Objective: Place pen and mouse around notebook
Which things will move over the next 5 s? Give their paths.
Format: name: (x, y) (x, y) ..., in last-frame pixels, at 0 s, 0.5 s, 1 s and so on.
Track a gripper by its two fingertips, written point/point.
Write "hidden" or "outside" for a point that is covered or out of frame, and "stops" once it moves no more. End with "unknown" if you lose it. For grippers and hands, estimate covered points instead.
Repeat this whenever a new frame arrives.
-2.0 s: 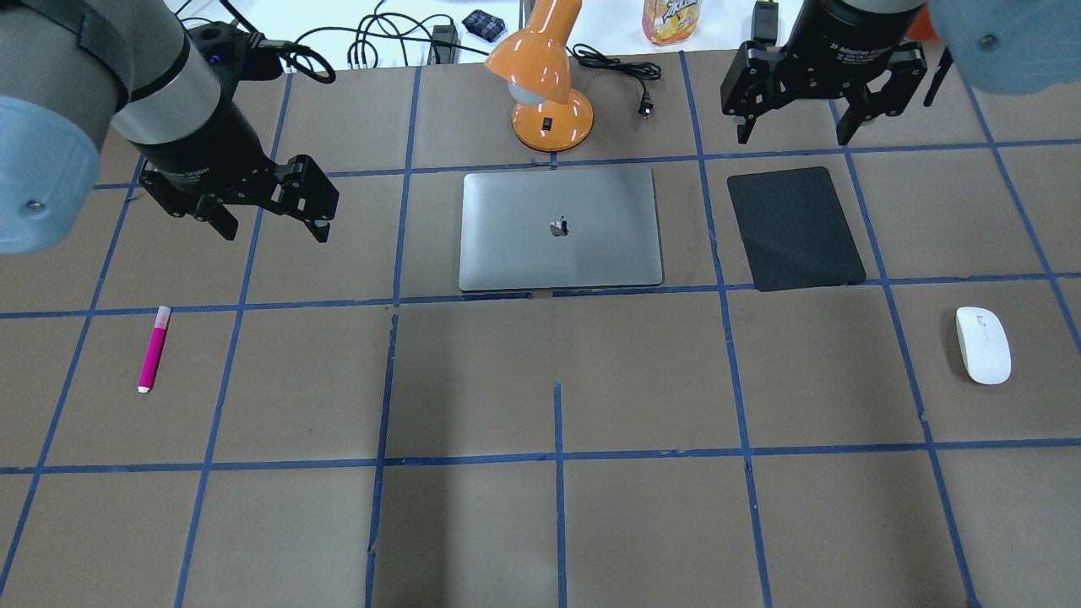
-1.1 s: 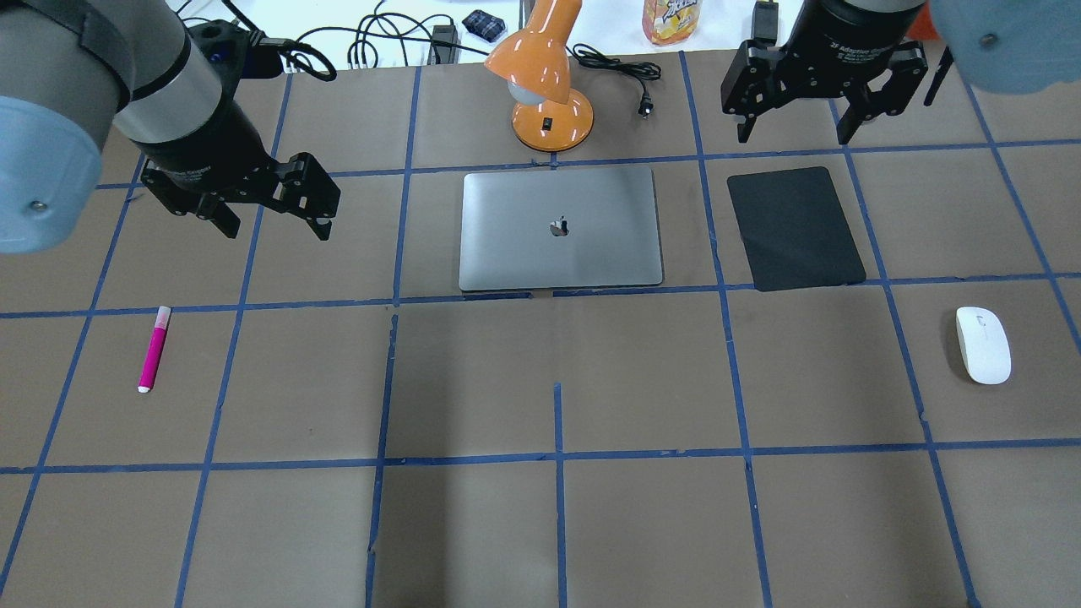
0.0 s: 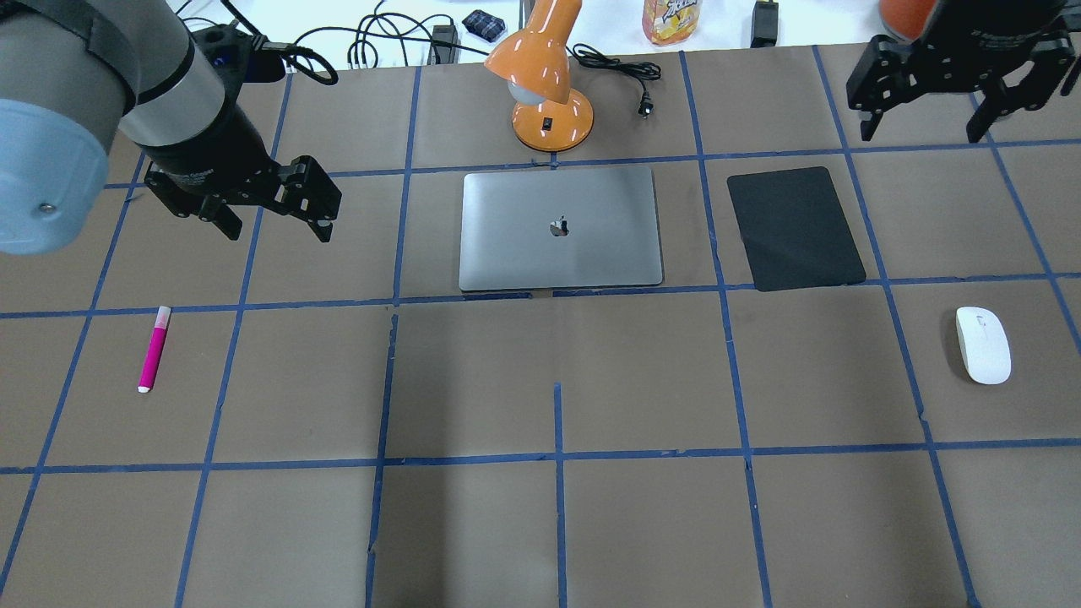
pink marker pen: (154, 350) (154, 350) (154, 350) (154, 350) (154, 350) (154, 350) (154, 350) (154, 350) (143, 350) (139, 325) (189, 301)
white computer mouse: (983, 345) (983, 345) (983, 345) (983, 345) (983, 345) (983, 345) (983, 345) (983, 345) (983, 345) (991, 326) (955, 292)
robot's left gripper: (243, 233)/(325, 235) (193, 240)/(274, 236) (94, 265)/(166, 263) (50, 301)/(117, 297) (61, 338)/(123, 330) (96, 354)/(154, 346) (110, 358)/(166, 350) (122, 359)/(165, 352) (140, 356)/(150, 354) (126, 336)/(137, 334) (191, 292)/(202, 288)
robot's right gripper: (869, 134)/(968, 136) (949, 162)/(1050, 160) (989, 203)/outside (972, 259)/(1057, 257) (975, 299)/(1049, 295) (969, 321)/(1037, 320) (958, 332)/(1023, 331) (953, 344)/(1017, 344) (957, 347)/(1005, 347) (968, 335)/(1010, 335) (941, 275)/(984, 271)

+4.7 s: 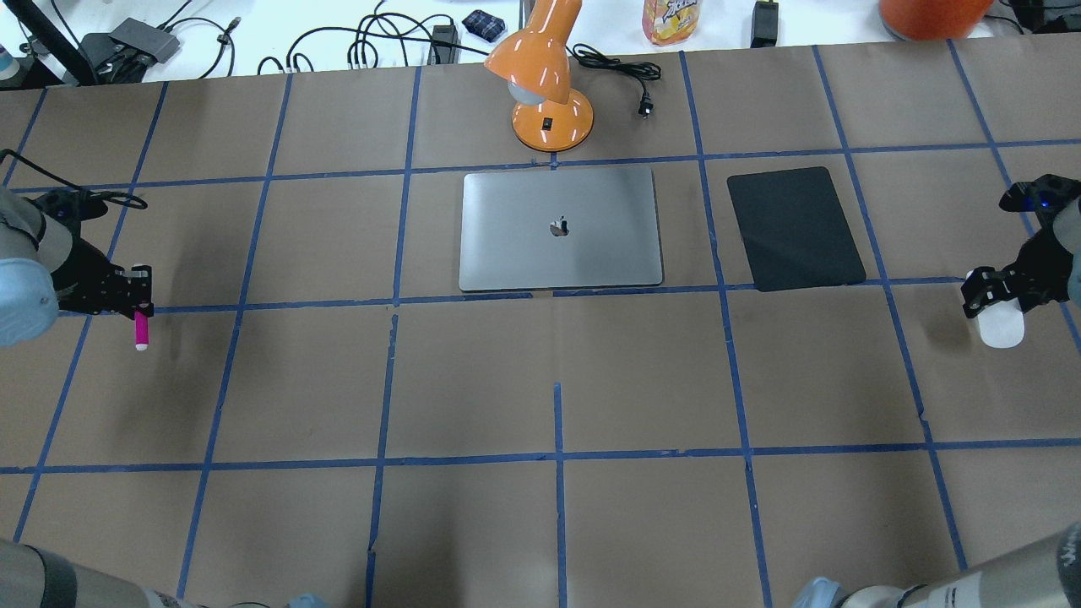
pink marker pen: (140, 309) (234, 293) (327, 278) (412, 293) (496, 315) (537, 329) (558, 339) (564, 343) stops
white computer mouse: (997, 311) (916, 275) (836, 239) (819, 233) stops
robot's left gripper: (140, 314)/(151, 312) (241, 286)/(251, 282) (330, 284)/(338, 277) (433, 290)/(439, 282) (511, 319)/(515, 309) (547, 339)/(550, 329) (562, 347)/(565, 336) (564, 351)/(567, 340) (564, 357)/(569, 332) (539, 338)/(564, 289) (442, 285)/(489, 240)
robot's right gripper: (970, 311)/(1013, 310) (887, 248)/(928, 244) (805, 234)/(843, 232) (795, 230)/(832, 229) (788, 227)/(844, 225) (781, 190)/(842, 186) (818, 156)/(894, 155) (820, 150)/(911, 152) (779, 165)/(876, 168) (749, 164)/(846, 173) (745, 166)/(842, 174)

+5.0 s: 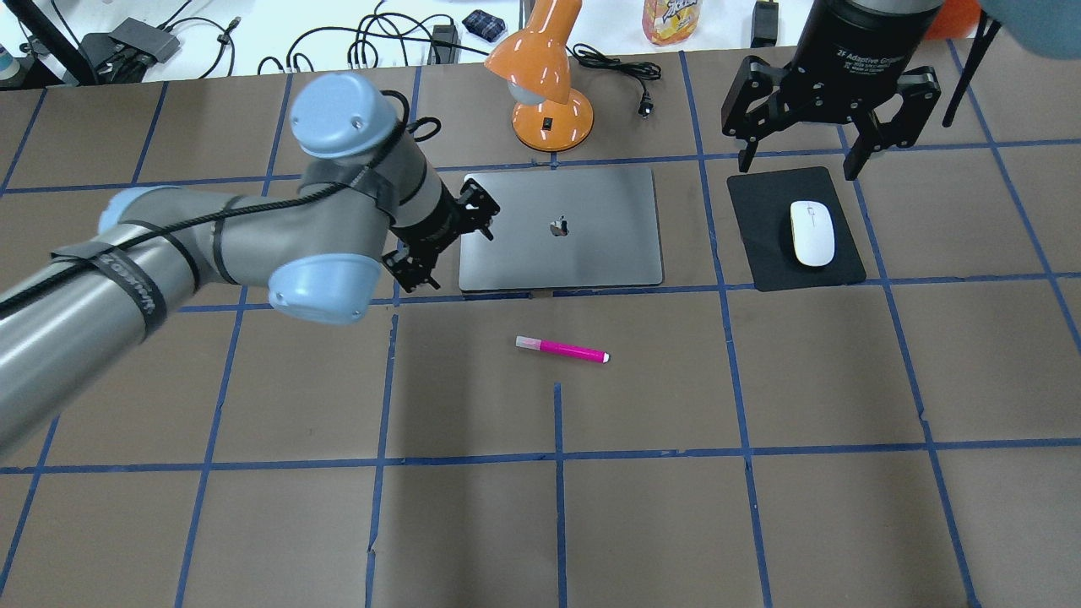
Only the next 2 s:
robot's left gripper: (439, 284)/(487, 239) (314, 245)/(376, 209) (241, 229)/(318, 215) (203, 246)/(288, 239) (209, 247)/(293, 240)

